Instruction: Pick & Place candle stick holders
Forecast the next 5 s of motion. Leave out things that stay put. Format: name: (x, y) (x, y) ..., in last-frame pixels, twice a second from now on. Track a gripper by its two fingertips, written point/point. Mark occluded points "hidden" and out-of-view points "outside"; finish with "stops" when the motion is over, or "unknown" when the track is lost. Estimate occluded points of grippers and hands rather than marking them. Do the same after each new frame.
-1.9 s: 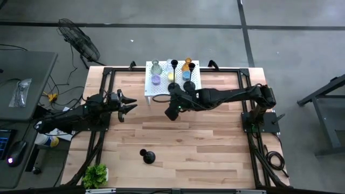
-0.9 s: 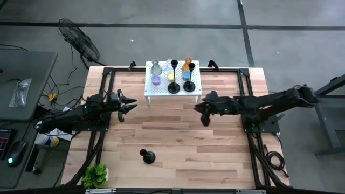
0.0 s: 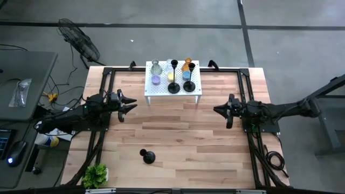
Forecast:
robot's left gripper: (137, 101)/(137, 105) (137, 101)/(137, 105) (137, 101)/(137, 105) (137, 101)/(137, 105) (137, 101)/(137, 105) (137, 101)/(137, 105) (137, 103)/(137, 107) (137, 106)/(136, 110) (137, 131)/(133, 135) (143, 147)/(139, 151) (144, 152)/(140, 157)

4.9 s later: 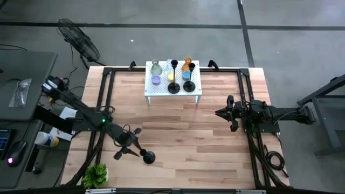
black candlestick holder: (148, 156) (148, 156) (148, 156) (148, 156) (148, 156) (148, 156) (148, 156) (149, 153) (151, 140) (153, 113) (155, 89)
robot's left gripper: (143, 152)/(140, 157) (144, 151)/(142, 156) (144, 153)/(141, 158) (147, 150)/(145, 156) (147, 151)/(145, 157) (148, 150)/(147, 156) (150, 153)/(149, 158) (150, 154)/(150, 154) (152, 141)/(152, 142) (155, 111)/(156, 112) (153, 79)/(153, 79)

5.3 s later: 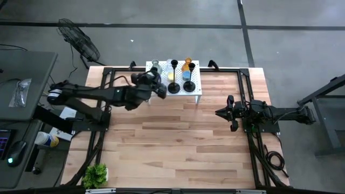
robot's left gripper: (158, 74)/(158, 74) (157, 74)/(158, 74) (155, 72)/(156, 72) (155, 71)/(155, 71) (155, 71)/(156, 72) (156, 72)/(158, 73) (153, 72)/(161, 75) (151, 79)/(158, 85) (146, 101)/(147, 109) (138, 107)/(136, 115) (138, 108)/(137, 116)

